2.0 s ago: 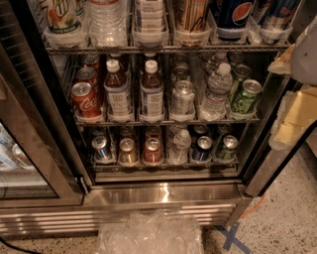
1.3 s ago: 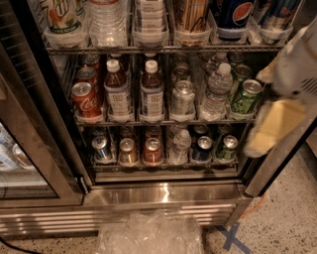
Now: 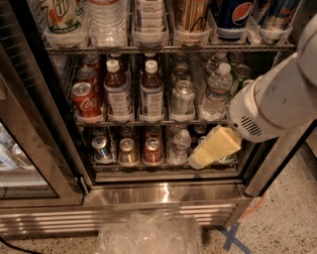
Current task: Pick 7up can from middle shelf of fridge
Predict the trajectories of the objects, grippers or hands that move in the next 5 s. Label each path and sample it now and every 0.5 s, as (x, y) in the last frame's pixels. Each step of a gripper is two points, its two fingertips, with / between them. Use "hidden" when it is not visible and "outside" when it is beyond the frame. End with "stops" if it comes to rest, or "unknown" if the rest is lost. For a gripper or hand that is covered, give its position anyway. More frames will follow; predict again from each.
gripper with yellow fingers: (193, 165)/(236, 107) (164, 167)/(219, 121) (146, 160)/(203, 126) (142, 153)/(202, 123) (141, 155)/(206, 131) (144, 154)/(215, 138) (150, 145)/(229, 134) (153, 146)/(233, 136) (156, 143)/(234, 136) (157, 138)/(234, 136) (152, 130)/(224, 131)

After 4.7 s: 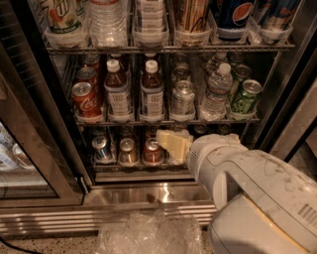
gripper with yellow fingers: (158, 136)/(234, 135) (149, 127)/(219, 128) (142, 127)/(208, 124) (137, 131)/(199, 122) (131, 135)/(190, 120) (141, 126)/(205, 113) (147, 123)/(214, 114) (149, 121)/(214, 112) (155, 116)/(212, 110) (160, 111)/(210, 108) (163, 108)/(208, 108)

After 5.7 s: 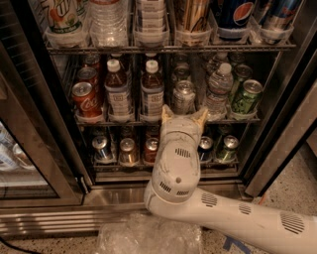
silver 7up can: (183, 98) (183, 98) (183, 98) (183, 98) (183, 98) (183, 98) (183, 98) (181, 95) (178, 91) (175, 90) (175, 93)
gripper with yellow fingers: (165, 106)/(206, 108) (165, 101)/(202, 103) (165, 95)/(201, 98) (166, 91)/(200, 95) (167, 94)/(198, 97) (168, 98)/(197, 100) (168, 99)/(196, 101) (166, 96)/(195, 97) (164, 93)/(195, 93) (159, 94)/(192, 91) (157, 99)/(191, 95)

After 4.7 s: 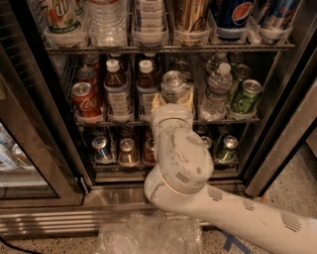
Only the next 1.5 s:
silver 7up can: (174, 89) (175, 95) (175, 100) (175, 103)
gripper with yellow fingers: (158, 94)/(191, 91) (157, 102)/(192, 97) (156, 110)/(193, 102) (156, 115)/(193, 106)

